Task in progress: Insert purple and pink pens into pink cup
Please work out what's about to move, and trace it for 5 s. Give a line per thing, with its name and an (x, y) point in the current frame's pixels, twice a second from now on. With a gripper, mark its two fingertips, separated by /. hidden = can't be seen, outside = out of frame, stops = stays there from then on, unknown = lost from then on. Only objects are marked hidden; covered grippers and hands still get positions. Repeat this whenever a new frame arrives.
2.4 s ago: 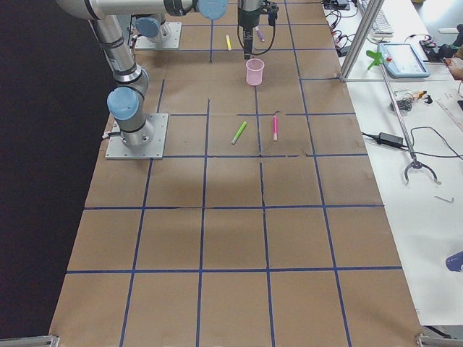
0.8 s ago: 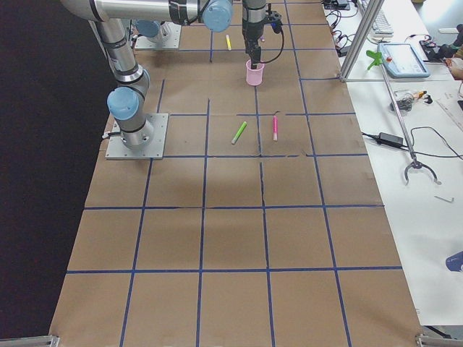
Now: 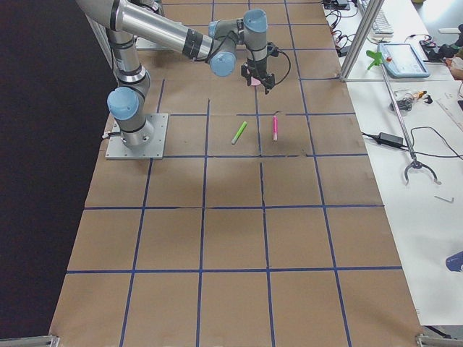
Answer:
pink pen: (275, 128) (275, 128) (275, 128) (275, 128) (275, 128) (275, 128) (275, 128) (275, 128) (275, 128) (277, 124) (278, 96)
robot's left gripper: outside outside outside (249, 0)/(265, 1) (253, 9)/(268, 8) (253, 17)/(267, 17) (255, 25)/(269, 25) (257, 30)/(271, 30) (257, 33)/(271, 33) (255, 34)/(269, 34) (253, 35)/(267, 34)
robot's right gripper: (250, 85)/(266, 93) (255, 105)/(274, 109) (262, 114)/(280, 116) (265, 118)/(283, 118) (268, 120)/(284, 120) (269, 120)/(282, 121) (269, 119)/(281, 119) (269, 120)/(280, 120) (272, 121)/(277, 121) (275, 118)/(279, 118) (278, 90)/(282, 90)

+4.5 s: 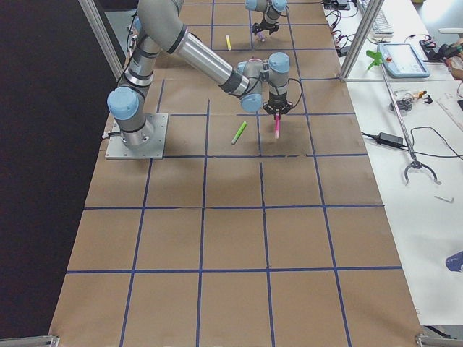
pink pen: (277, 126) (278, 98) (276, 72) (274, 49) (269, 45) (263, 52) (259, 56) (256, 59) (254, 61) (255, 65) (257, 68)
robot's left gripper: (255, 34)/(269, 34) (253, 35)/(267, 34) (254, 35)/(266, 34) (257, 35)/(262, 35) (258, 35)/(261, 35) (259, 28)/(262, 28) (258, 15)/(261, 15) (256, 1)/(258, 1) outside outside (258, 0)/outside
robot's right gripper: (275, 119)/(279, 119) (278, 93)/(282, 93) (276, 54)/(280, 55) (275, 30)/(279, 30) (266, 28)/(269, 28) (262, 38)/(265, 38) (258, 40)/(261, 40) (253, 40)/(257, 40) (254, 44)/(257, 45) (254, 47)/(259, 48) (250, 45)/(266, 49)

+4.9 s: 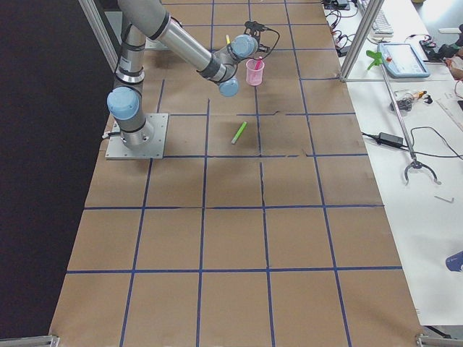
purple pen: hidden hidden hidden hidden hidden (268, 33) (263, 46) (258, 57) (255, 64) (253, 70) (253, 71)
robot's left gripper: outside (258, 1)/(261, 0) (258, 3)/(262, 2) (260, 10)/(264, 10) (266, 19)/(269, 19) (269, 33)/(273, 32) (266, 47)/(269, 46) (258, 57)/(261, 57) (253, 62)/(256, 61) (250, 62)/(259, 60) (249, 54)/(266, 49)
robot's right gripper: (249, 45)/(264, 49) (258, 46)/(274, 53) (260, 56)/(272, 69) (249, 54)/(251, 68) (248, 38)/(247, 54) (246, 42)/(245, 57) (243, 44)/(242, 60) (242, 44)/(242, 59) (234, 44)/(237, 59) (235, 45)/(238, 59) (240, 42)/(241, 56)

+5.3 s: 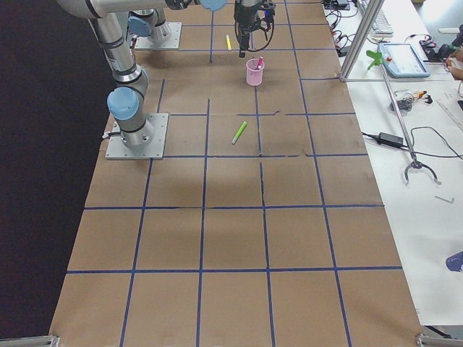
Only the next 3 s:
robot's left gripper: (249, 43)/(266, 37) (241, 17)/(257, 16) outside/(256, 3) outside/(251, 3) outside/(242, 2) outside outside

